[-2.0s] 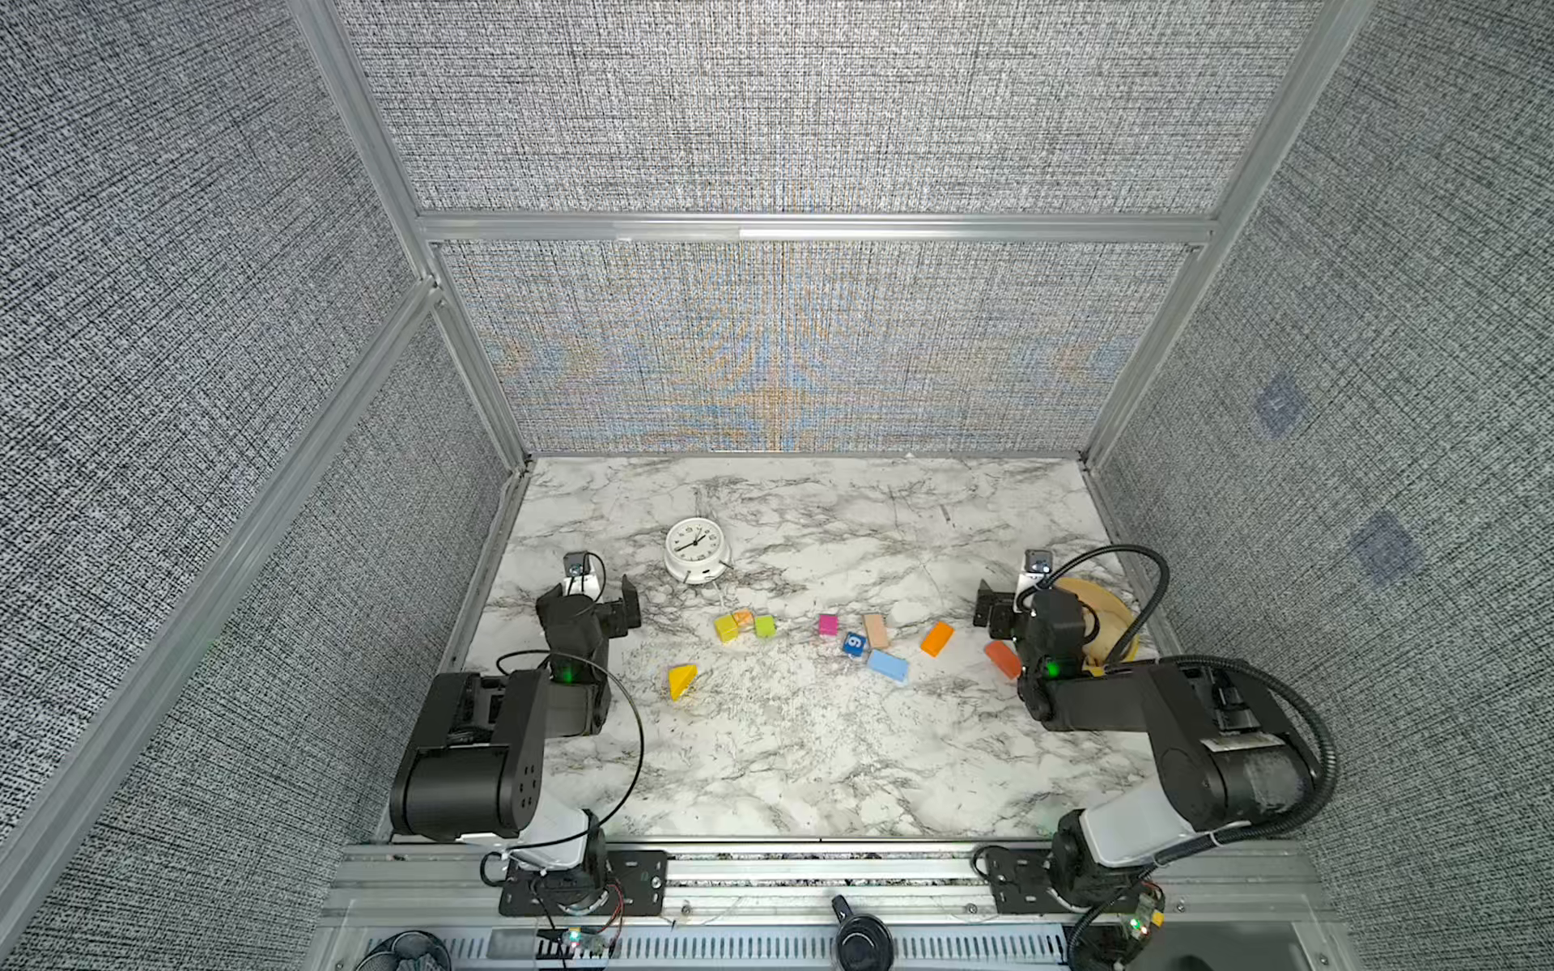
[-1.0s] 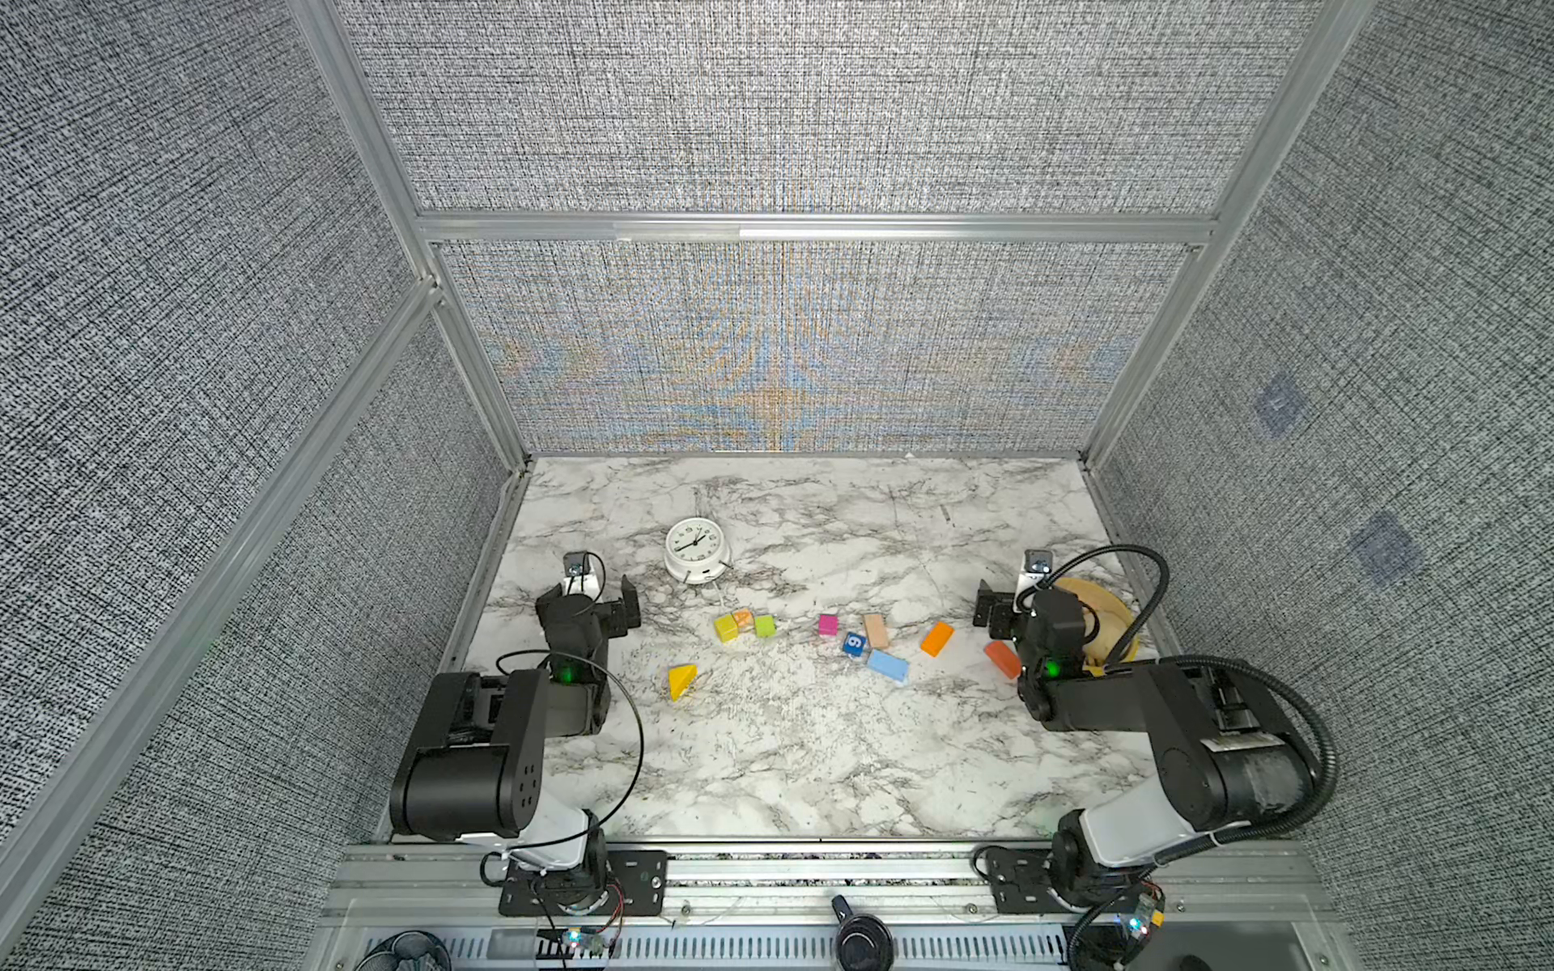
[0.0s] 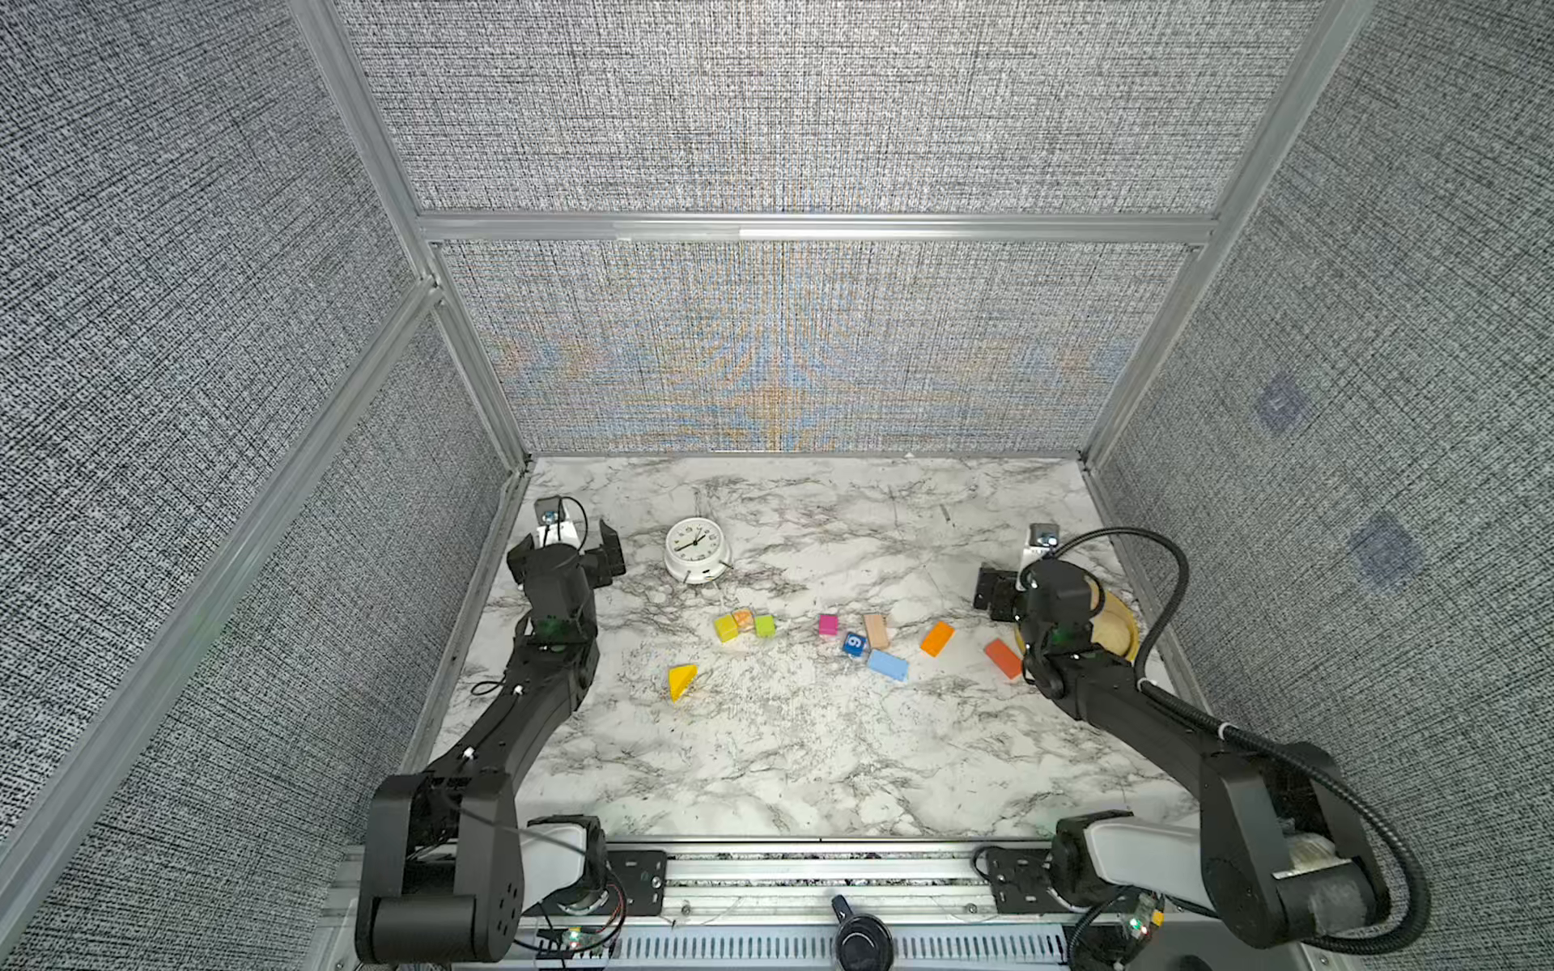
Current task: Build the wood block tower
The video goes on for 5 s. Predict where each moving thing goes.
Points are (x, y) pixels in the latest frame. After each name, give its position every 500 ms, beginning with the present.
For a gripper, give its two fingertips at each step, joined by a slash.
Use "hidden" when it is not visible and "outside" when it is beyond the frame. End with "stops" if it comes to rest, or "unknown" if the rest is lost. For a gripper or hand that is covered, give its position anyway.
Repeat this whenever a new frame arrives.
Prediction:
tan wood block: (877, 629) (877, 629) (877, 629) (877, 629) (877, 629) (871, 609) (859, 579) stops
robot's left gripper: (535, 538)/(601, 525) (610, 515)/(673, 506) (666, 510)/(726, 505) (662, 549)/(720, 543) (670, 552)/(727, 546) (670, 556)/(727, 549) (670, 557)/(727, 549) (670, 557)/(727, 549) (674, 557)/(731, 550) (695, 561)/(753, 557) (713, 584)/(772, 584)
robot's right gripper: (985, 565)/(1046, 571) (932, 557)/(980, 553) (888, 585)/(919, 581) (867, 620)/(893, 614) (867, 632)/(890, 627) (866, 608)/(881, 605) (848, 573)/(862, 571) (847, 580)/(862, 578) (841, 583)/(870, 578) (862, 595)/(890, 585) (874, 652)/(903, 638)

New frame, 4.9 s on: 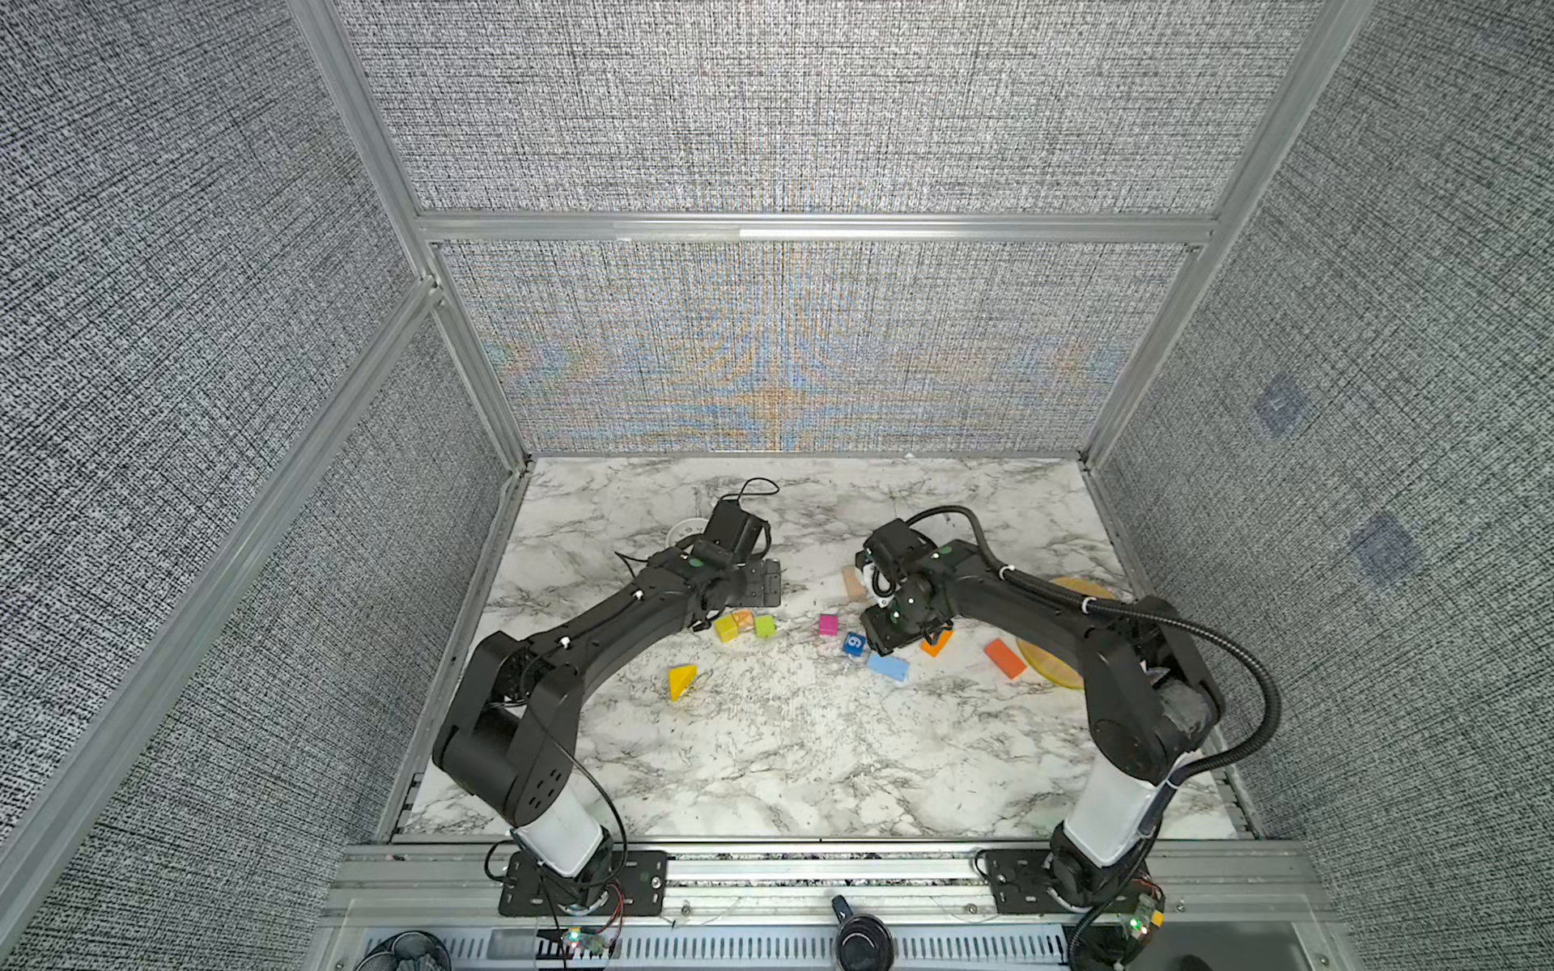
light blue rectangular block: (889, 663) (889, 662) (890, 661) (891, 660) (889, 609) (879, 585) stops
robot's left gripper: (712, 582)/(771, 581) (714, 596)/(773, 595) (712, 605)/(771, 603) (711, 602)/(771, 600) (720, 580)/(779, 581) (729, 574)/(787, 576) (731, 572)/(788, 574) (730, 576)/(787, 579) (733, 574)/(785, 577) (773, 587)/(828, 599) (763, 603)/(822, 617)
robot's right gripper: (872, 644)/(900, 631) (874, 664)/(905, 646) (881, 673)/(900, 662) (886, 662)/(900, 655) (882, 607)/(897, 604) (872, 582)/(886, 581) (869, 580)/(883, 579) (865, 583)/(889, 580) (880, 578)/(906, 576) (929, 621)/(962, 624) (929, 632)/(966, 636)

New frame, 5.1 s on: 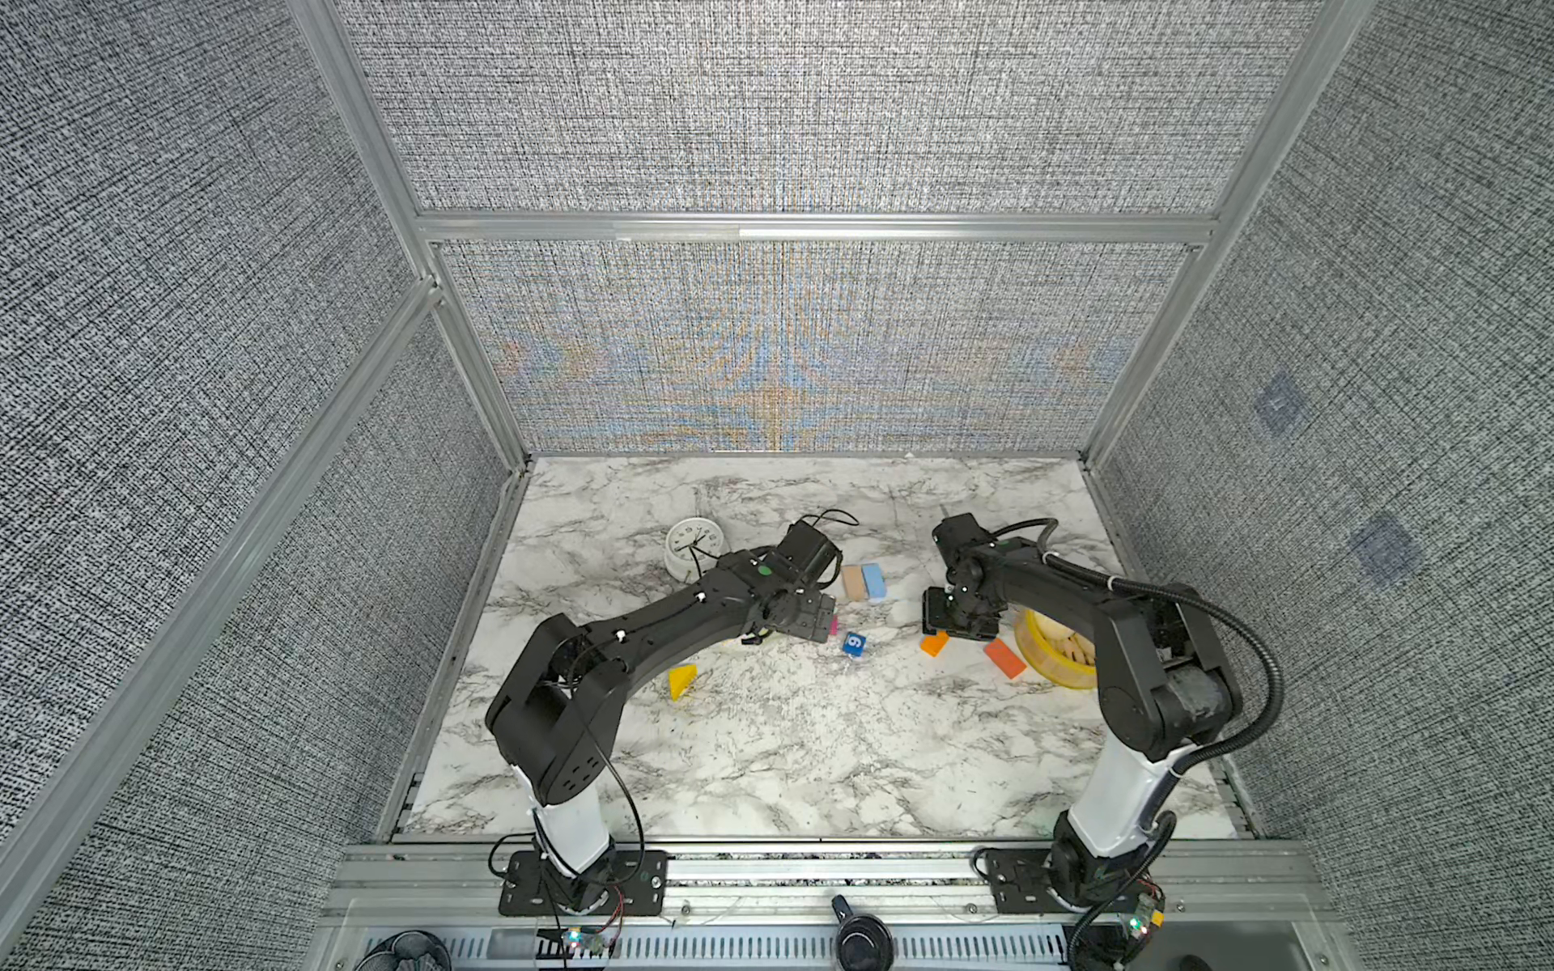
orange rectangular block: (935, 638) (931, 640) (919, 644) (915, 646) (915, 646) (915, 646) (915, 646) (915, 645) (911, 644) stops
robot's right gripper: (927, 631)/(964, 635) (919, 628)/(954, 631) (897, 633)/(931, 633) (909, 635)/(946, 631) (903, 645)/(941, 628) (923, 660)/(931, 657) (908, 653)/(913, 651) (925, 647)/(927, 647) (923, 663)/(925, 663) (904, 650)/(916, 648) (891, 650)/(930, 645)

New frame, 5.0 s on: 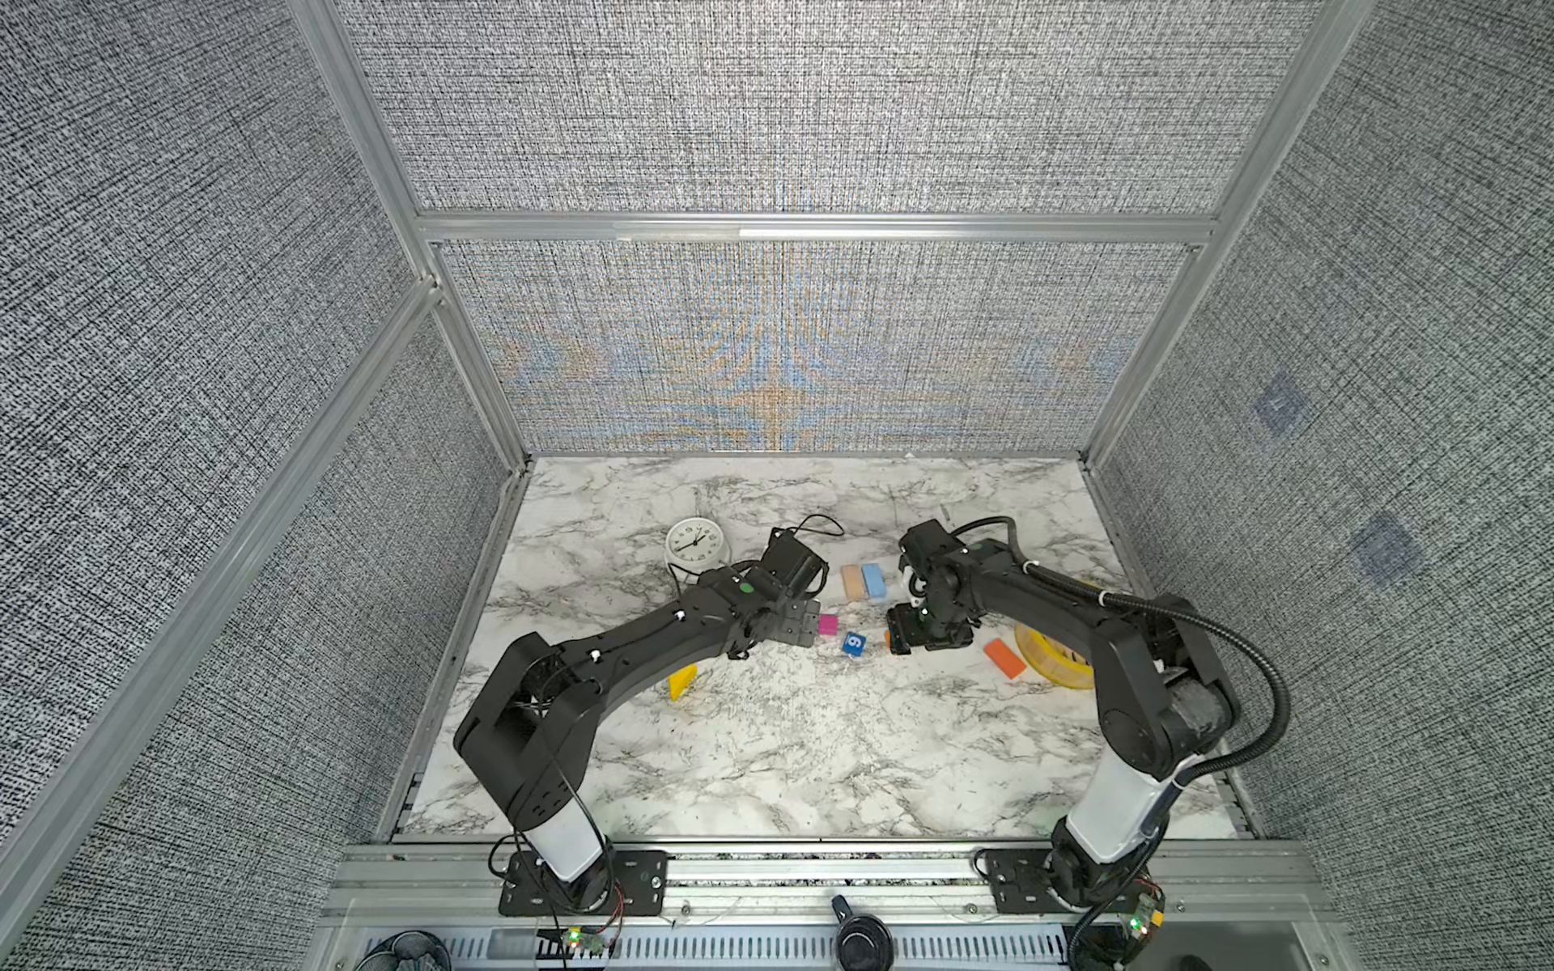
orange rectangular block: (903, 638) (903, 638) (906, 638) (908, 634) (891, 599) (871, 569) stops
robot's left gripper: (743, 605)/(803, 618) (752, 599)/(810, 613) (746, 605)/(804, 618) (743, 605)/(801, 617) (739, 588)/(798, 596) (734, 564)/(792, 568) (727, 562)/(785, 565) stops
robot's right gripper: (892, 651)/(932, 646) (888, 636)/(929, 630) (888, 640)/(926, 634) (893, 637)/(924, 632) (876, 596)/(907, 593) (855, 566)/(885, 563) (847, 566)/(876, 563) (847, 571)/(876, 568) (847, 572)/(876, 569) (846, 571)/(880, 567) (862, 577)/(903, 573)

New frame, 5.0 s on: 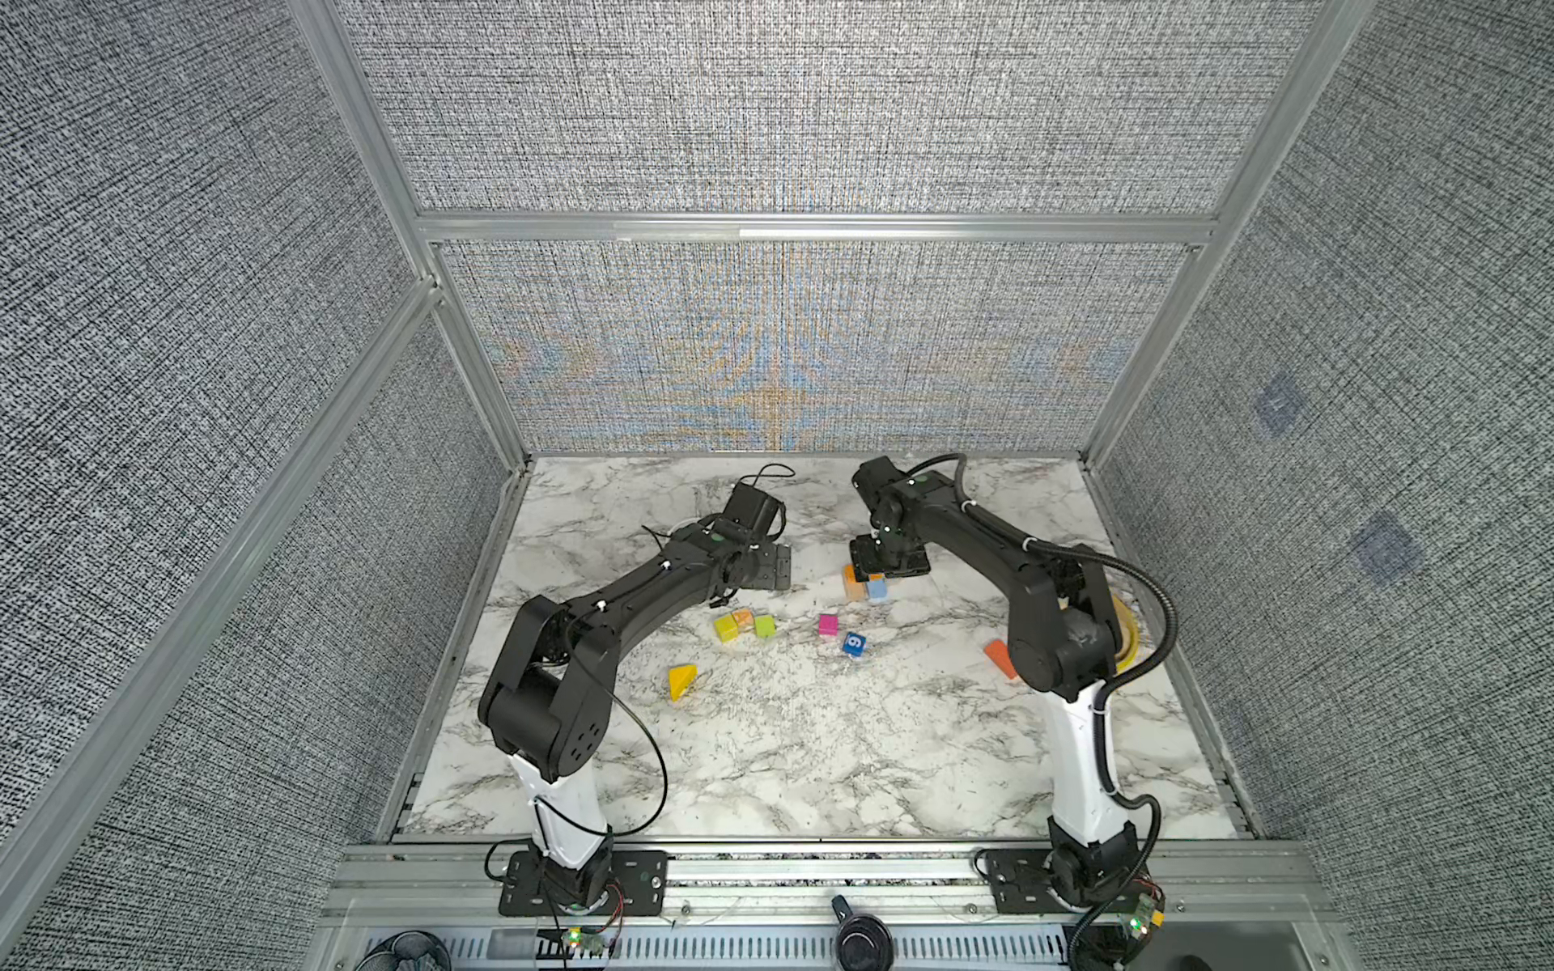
red-orange rectangular block: (1003, 658) (1003, 658) (1003, 658) (993, 660) (971, 668) (971, 668) (971, 668) (971, 666) (954, 641) (929, 609) (890, 585)
robot's left gripper: (722, 567)/(779, 568) (738, 574)/(795, 577) (750, 586)/(807, 591) (751, 590)/(809, 595) (749, 594)/(806, 599) (747, 595)/(805, 600) (746, 601)/(803, 606) (749, 601)/(806, 606) (750, 600)/(807, 605) (758, 586)/(815, 589) (744, 570)/(800, 571)
robot's right gripper: (862, 577)/(903, 573) (944, 619)/(990, 621) (969, 641)/(1016, 650) (958, 644)/(1003, 654) (918, 645)/(956, 648) (933, 645)/(980, 650) (953, 667)/(1002, 676) (955, 667)/(992, 675) (945, 653)/(981, 658) (906, 610)/(941, 610) (868, 586)/(901, 583)

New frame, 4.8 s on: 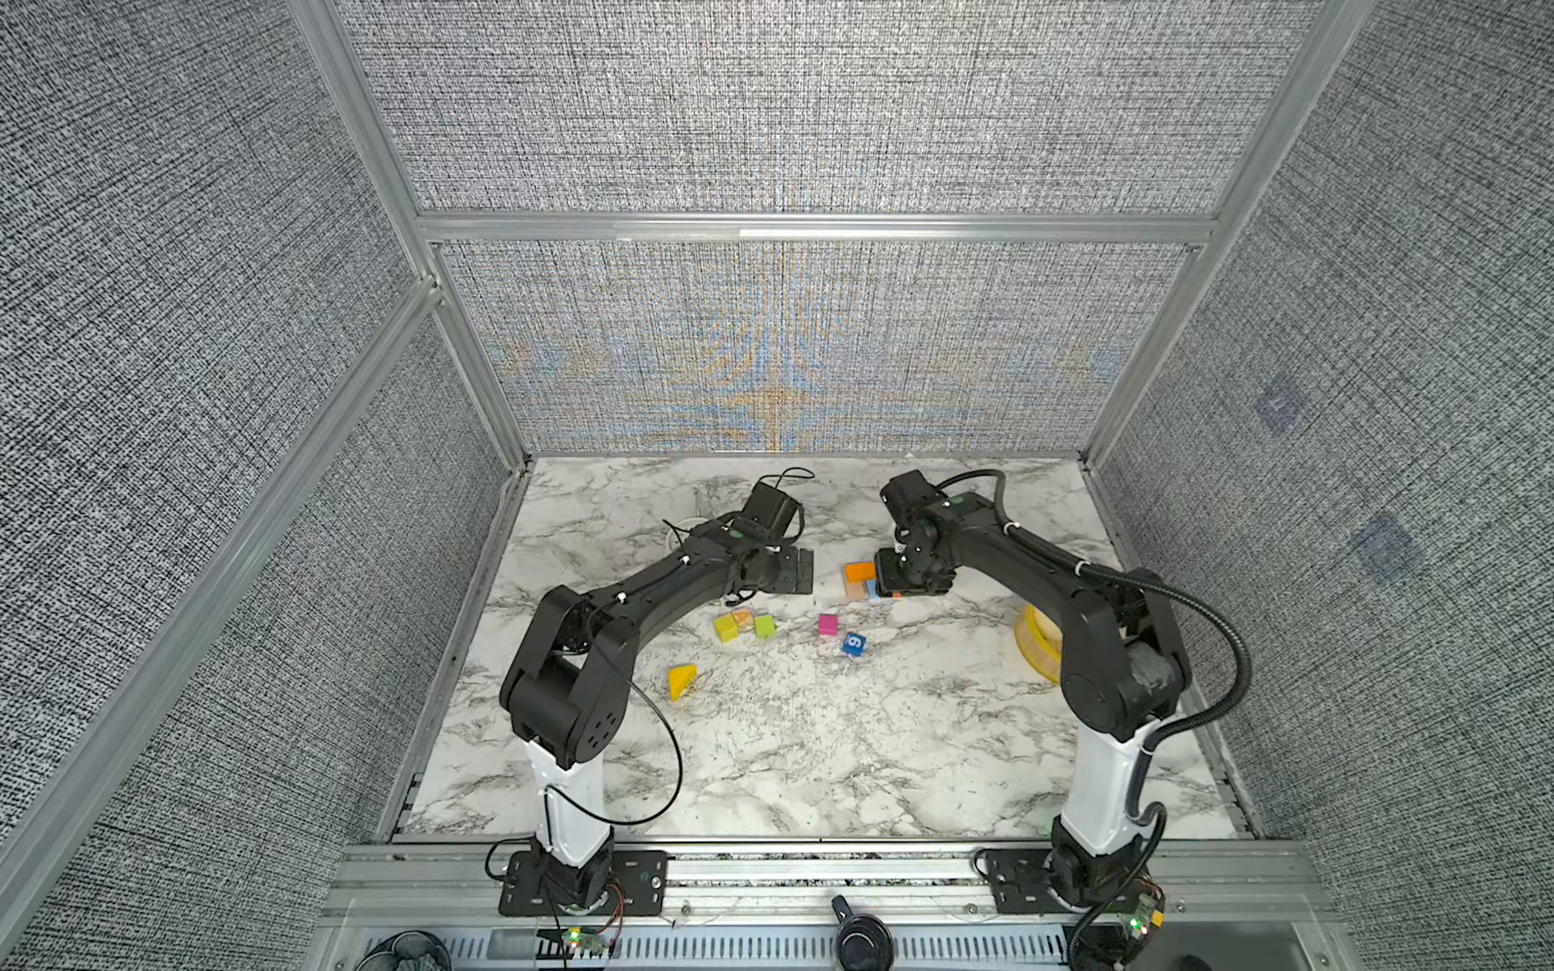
red-orange rectangular block: (901, 587) (874, 581) stops
robot's left gripper: (749, 574)/(806, 576) (740, 569)/(796, 570) (739, 570)/(794, 571) (738, 571)/(793, 572) (736, 572)/(791, 573) (737, 571)/(792, 571) (737, 570)/(791, 570) (736, 572)/(791, 572) (736, 571)/(791, 571) (733, 569)/(789, 569) (724, 587)/(767, 587)
robot's right gripper: (881, 591)/(915, 590) (856, 584)/(889, 581) (851, 586)/(883, 582) (852, 588)/(884, 584) (850, 586)/(882, 582) (850, 586)/(883, 582) (849, 585)/(885, 580) (849, 585)/(885, 580) (850, 584)/(884, 580) (854, 581)/(892, 577) (869, 596)/(906, 592)

